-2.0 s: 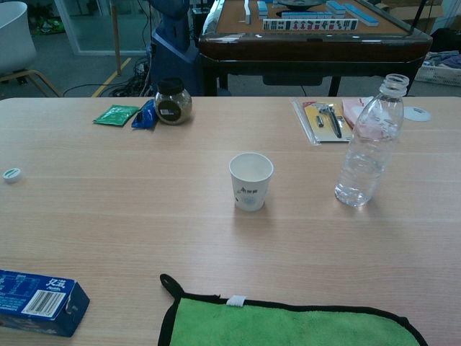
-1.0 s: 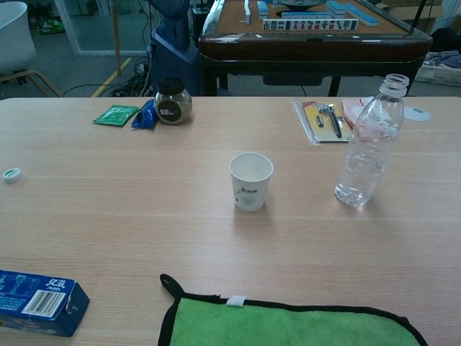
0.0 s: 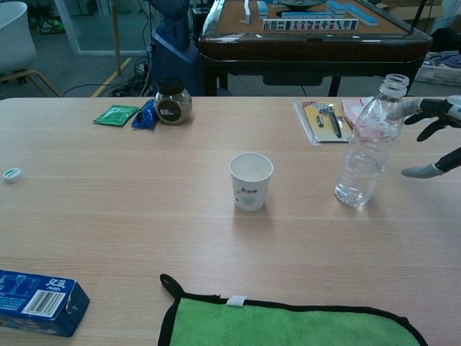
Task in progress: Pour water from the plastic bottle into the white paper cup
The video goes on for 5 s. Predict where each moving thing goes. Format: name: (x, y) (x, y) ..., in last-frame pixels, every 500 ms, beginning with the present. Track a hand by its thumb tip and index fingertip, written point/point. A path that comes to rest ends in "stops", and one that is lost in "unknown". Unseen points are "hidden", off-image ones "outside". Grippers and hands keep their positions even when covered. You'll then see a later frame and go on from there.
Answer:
clear plastic water bottle: (371, 146) (368, 146) (361, 148) (357, 149) (358, 141) (360, 124) (353, 111) (335, 114) (317, 124) (311, 131) (306, 133)
five-fingered robot hand: (402, 172)/(387, 117) (373, 178)/(357, 125) (354, 182)/(340, 131) (346, 183)/(335, 138) (344, 178)/(336, 138) (346, 161)/(339, 122) (343, 148)/(332, 111) (336, 147)/(322, 113) (323, 152)/(305, 121) (322, 155)/(301, 125) (323, 156)/(300, 129)

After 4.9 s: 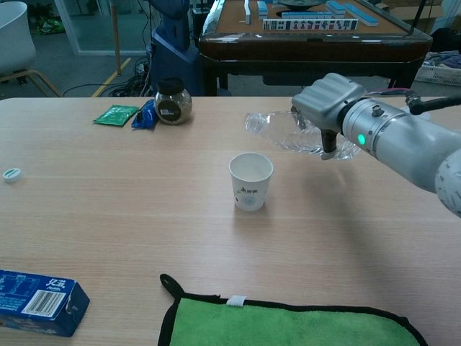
clear plastic water bottle: (306, 133) (305, 133) (311, 129) (316, 125) (320, 126) (323, 126) (325, 125) (326, 125) (326, 129) (331, 128) (354, 115)
five-fingered robot hand: (322, 157)/(300, 129) (328, 153)/(300, 128) (334, 147)/(304, 123) (341, 142)/(309, 120) (346, 141)/(313, 120) (349, 140)/(316, 119) (352, 139)/(319, 119) (353, 138)/(319, 119) (347, 147)/(319, 122) (340, 154)/(321, 121) (349, 152)/(340, 116)

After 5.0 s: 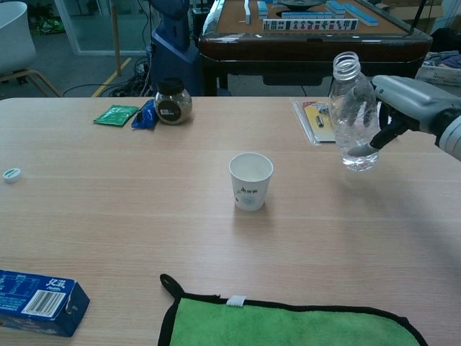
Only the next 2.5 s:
clear plastic water bottle: (354, 115) (379, 129) (376, 139) (380, 138) stops
five-fingered robot hand: (349, 152)/(340, 116) (361, 164)/(359, 127) (359, 171)/(357, 133) (375, 169)/(368, 103) (431, 163)/(413, 96) outside

